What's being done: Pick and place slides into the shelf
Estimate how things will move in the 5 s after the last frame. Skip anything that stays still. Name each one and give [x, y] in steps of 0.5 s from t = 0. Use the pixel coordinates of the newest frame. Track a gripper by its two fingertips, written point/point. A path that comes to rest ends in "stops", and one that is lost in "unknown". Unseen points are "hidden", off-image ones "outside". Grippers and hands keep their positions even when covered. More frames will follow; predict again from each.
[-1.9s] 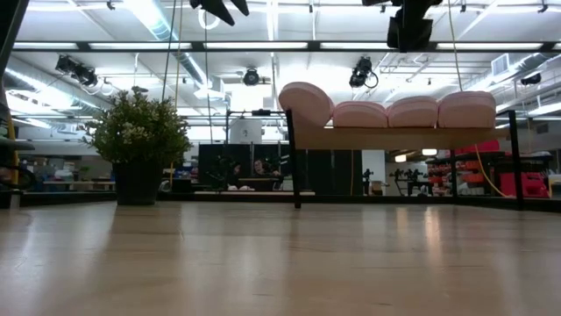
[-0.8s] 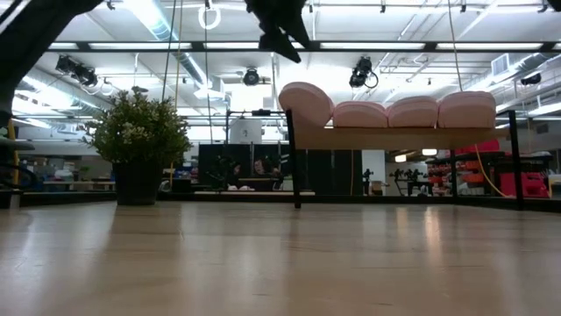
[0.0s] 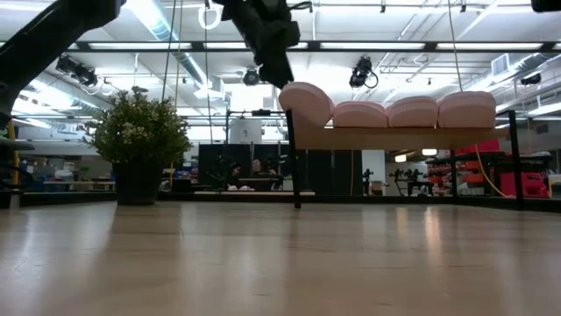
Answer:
pink slide sandal: [306, 105] [306, 105] [307, 106] [307, 106] [309, 106] [318, 102] [327, 92] [329, 96] [326, 93] [323, 90] [325, 79]
pink slide sandal: [360, 116] [360, 116] [360, 116] [361, 116] [362, 116] [367, 115] [373, 111] [374, 114] [371, 115] stops
pink slide sandal: [412, 113] [412, 113] [412, 113] [412, 113] [414, 113] [420, 113] [426, 113] [427, 113] [425, 113] stops
pink slide sandal: [466, 111] [466, 111] [466, 111] [467, 111] [468, 111] [475, 111] stops
robot's left gripper: [291, 90]/[294, 79] [301, 88]/[299, 77] [308, 104]/[305, 88] [313, 94]/[311, 86] [316, 91]/[316, 90] [328, 84]/[328, 83] [341, 67]/[341, 66] [344, 81]/[343, 80] [314, 85]/[313, 84] [326, 69]/[326, 68] [327, 62]/[327, 62]

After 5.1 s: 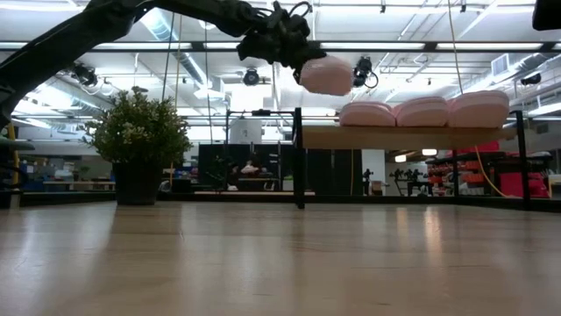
pink slide sandal: [326, 75] [333, 75] [332, 96] [327, 104] stops
robot's left gripper: [327, 56]/[327, 55] [333, 49]/[333, 48] [334, 89]/[334, 88] [312, 109]/[312, 106] [313, 98]/[312, 91] [303, 58]/[303, 51] [283, 10]/[282, 3] [270, 9]/[268, 3] [270, 9]/[268, 3] [276, 8]/[274, 1] [278, 9]/[276, 3]
robot's right gripper: outside outside outside outside outside [486, 42]/[485, 69] [401, 39]/[408, 52] [398, 63]/[404, 75] [397, 88]/[404, 97] [430, 111]/[442, 111] [420, 125]/[429, 128]

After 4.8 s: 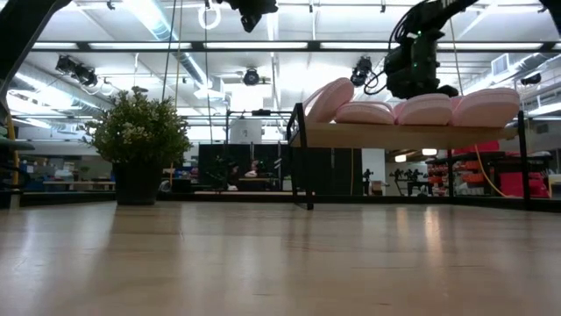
pink slide sandal: [330, 102] [330, 102] [324, 101] [321, 100] stops
pink slide sandal: [422, 111] [422, 111] [416, 111] [414, 112] stops
robot's left gripper: [278, 9]/[276, 3] [277, 10]/[276, 4] [277, 11]/[275, 5] [277, 10]/[275, 5] [277, 10]/[275, 5] [276, 10]/[275, 6] [274, 12]/[273, 7] [270, 19]/[269, 14] [269, 19]/[267, 14] [268, 19]/[267, 15] [266, 24]/[265, 19]
robot's right gripper: [420, 120]/[429, 123] [414, 128]/[423, 131] [405, 130]/[407, 131] [382, 129]/[383, 129] [386, 121]/[393, 124] [403, 105]/[417, 110] [399, 96]/[413, 100] [407, 44]/[415, 50] [449, 65]/[451, 73] [376, 24]/[379, 33] [352, 15]/[352, 15]

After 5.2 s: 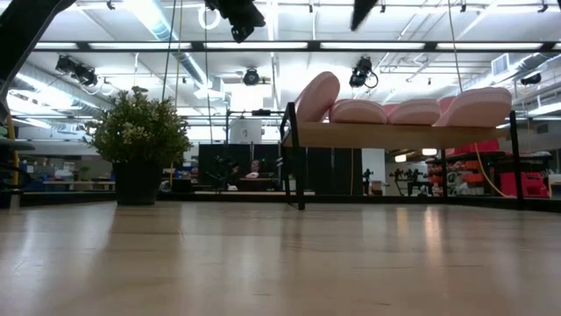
robot's left gripper: [264, 24]/[263, 20] [264, 25]/[263, 21] [265, 25]/[264, 21] [265, 26]/[264, 22] [274, 21]/[273, 18] stops
robot's right gripper: [355, 30]/[355, 30] [402, 65]/[405, 63] [411, 59]/[411, 58] [462, 30]/[462, 31] outside outside outside [450, 35]/[451, 35] [450, 80]/[454, 80] [447, 97]/[447, 92] [453, 105]/[449, 100]

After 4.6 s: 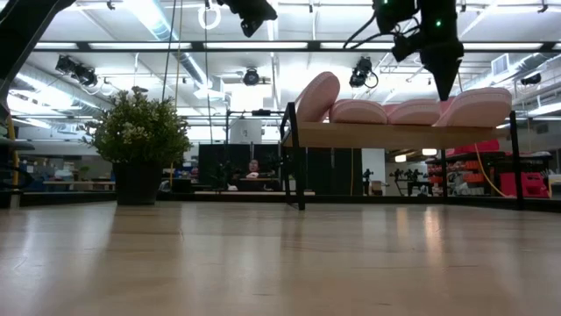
pink slide sandal: [473, 108] [474, 107] [474, 105] [468, 99] [462, 95] [455, 99] [454, 101] [456, 106] [459, 112] [462, 117] [463, 118]
robot's right gripper: [446, 99]/[445, 94] [464, 110]/[458, 104] [478, 110]/[476, 107] [465, 105]/[464, 105] [446, 99]/[446, 99] [443, 100]/[443, 100] [439, 100]/[439, 100] [433, 104]/[432, 104] [435, 110]/[434, 109] [439, 112]/[433, 105] [441, 111]/[435, 101]

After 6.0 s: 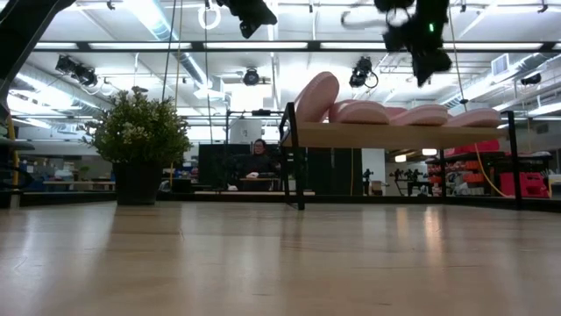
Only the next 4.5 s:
pink slide sandal: [316, 99] [316, 99] [316, 99] [317, 99] [322, 100] [326, 100] stops
pink slide sandal: [359, 113] [359, 113] [359, 113] [361, 112] [368, 110] [375, 107] [381, 106] [385, 108] stops
pink slide sandal: [417, 116] [417, 116] [417, 116] [419, 116] [425, 116] [431, 117] stops
robot's left gripper: [276, 22]/[276, 20] [272, 27]/[272, 24] [268, 33]/[267, 28] stops
robot's right gripper: [421, 86]/[417, 75] [397, 57]/[389, 56] [372, 86]/[365, 78] [365, 106]/[359, 95] [367, 107]/[365, 104] [381, 95]/[381, 95] [390, 87]/[390, 87] [391, 90]/[389, 89] [394, 93]/[390, 90] [372, 66]/[372, 66]

